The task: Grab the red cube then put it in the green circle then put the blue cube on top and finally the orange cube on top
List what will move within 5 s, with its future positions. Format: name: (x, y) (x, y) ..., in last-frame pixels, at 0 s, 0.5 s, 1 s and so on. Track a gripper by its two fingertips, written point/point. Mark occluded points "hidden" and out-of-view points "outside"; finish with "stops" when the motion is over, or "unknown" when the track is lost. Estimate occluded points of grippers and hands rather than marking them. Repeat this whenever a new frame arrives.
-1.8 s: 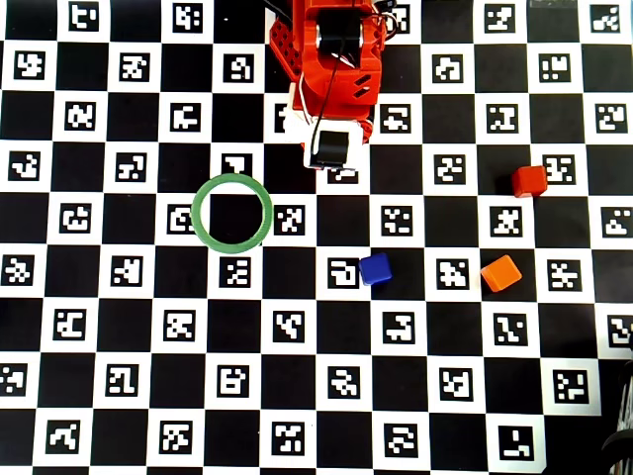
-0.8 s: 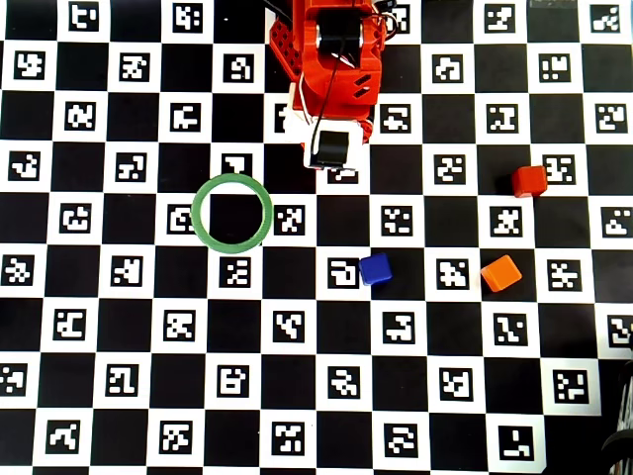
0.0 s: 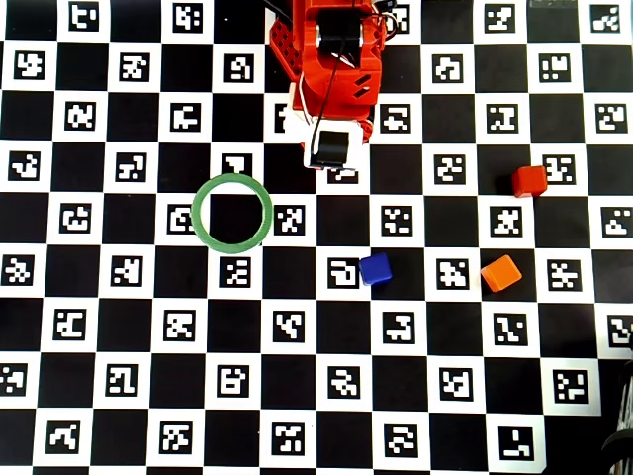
red robot gripper: (334, 148)/(326, 146) (334, 148)/(326, 146) (334, 148)/(326, 146) (359, 143)/(351, 139) (399, 139)/(389, 132) (510, 149)/(493, 120) (562, 178)/(544, 136) (590, 197)/(571, 143) (568, 212)/(556, 157) (548, 224)/(542, 168) (537, 228)/(531, 167)

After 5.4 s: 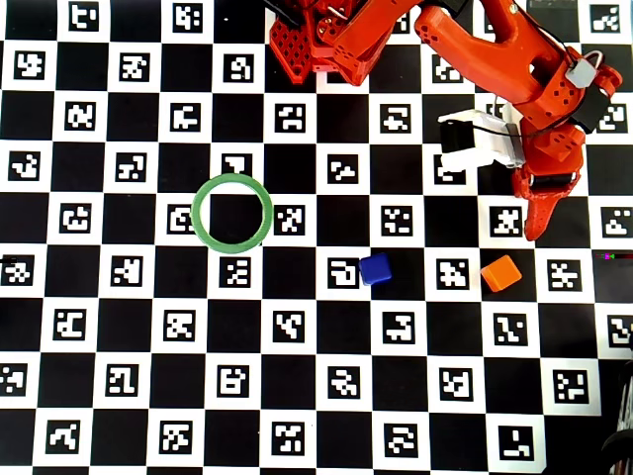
red robot gripper: (531, 238)/(525, 171) (534, 241)/(525, 172) (538, 240)/(528, 171) (540, 236)/(530, 170) (536, 221)/(527, 171) (531, 207)/(524, 171) (473, 208)/(468, 178) (380, 219)/(376, 190) (287, 230)/(284, 201) (235, 207)/(234, 180) (228, 198)/(228, 171)

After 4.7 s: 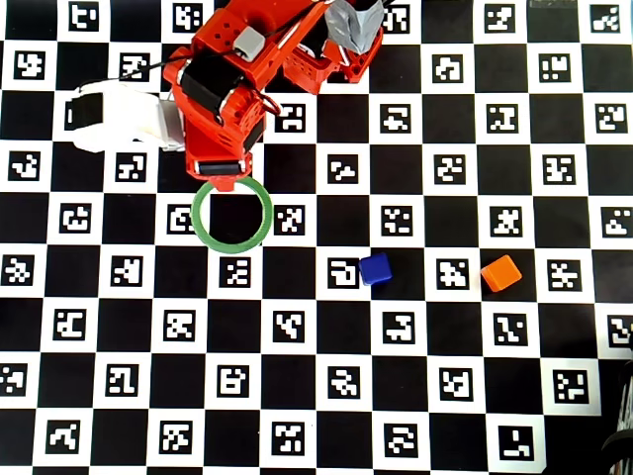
red robot gripper: (225, 188)/(226, 162) (230, 204)/(230, 177) (238, 218)/(237, 190) (228, 224)/(228, 195) (229, 224)/(229, 195) (228, 226)/(229, 197) (226, 229)/(228, 199) stops

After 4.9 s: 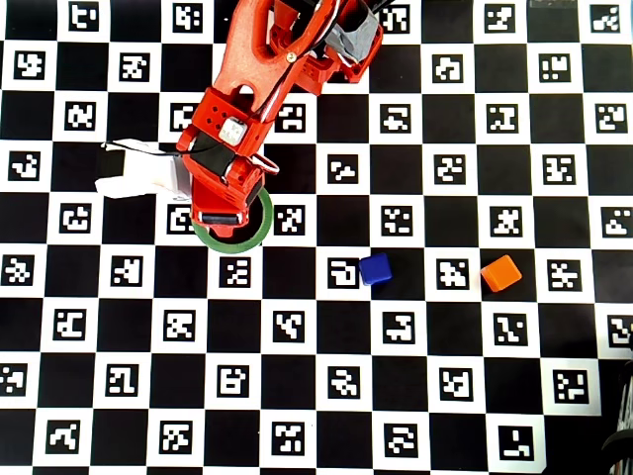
red robot gripper: (224, 229)/(226, 198) (225, 229)/(228, 198) (224, 249)/(228, 197) (222, 256)/(226, 194) (214, 258)/(219, 194) (222, 257)/(224, 192) (287, 267)/(286, 197) (364, 287)/(362, 218) (380, 303)/(379, 238) (378, 314)/(378, 250) (378, 319)/(377, 253)

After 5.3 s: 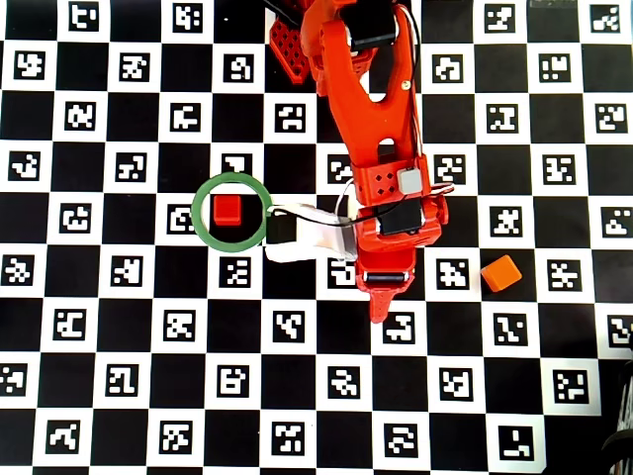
red robot gripper: (378, 322)/(376, 254) (384, 325)/(376, 255) (389, 325)/(376, 255) (387, 309)/(375, 255) (383, 284)/(376, 253) (365, 276)/(361, 245) (295, 258)/(295, 228) (230, 237)/(234, 207) (225, 228)/(229, 199) (220, 219)/(224, 191) (228, 223)/(229, 193)

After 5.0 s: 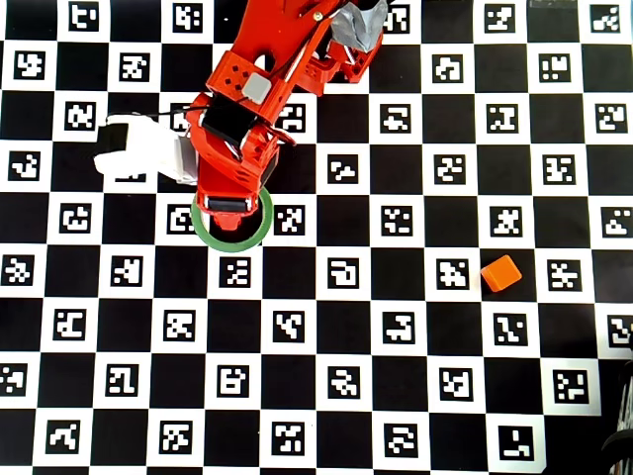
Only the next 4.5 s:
red robot gripper: (228, 223)/(229, 193) (233, 224)/(231, 194) (228, 225)/(228, 194) (228, 224)/(226, 193) (226, 224)/(226, 193) (228, 223)/(226, 192) (228, 232)/(227, 190) (229, 242)/(227, 188) (230, 251)/(228, 186) (259, 246)/(257, 179)

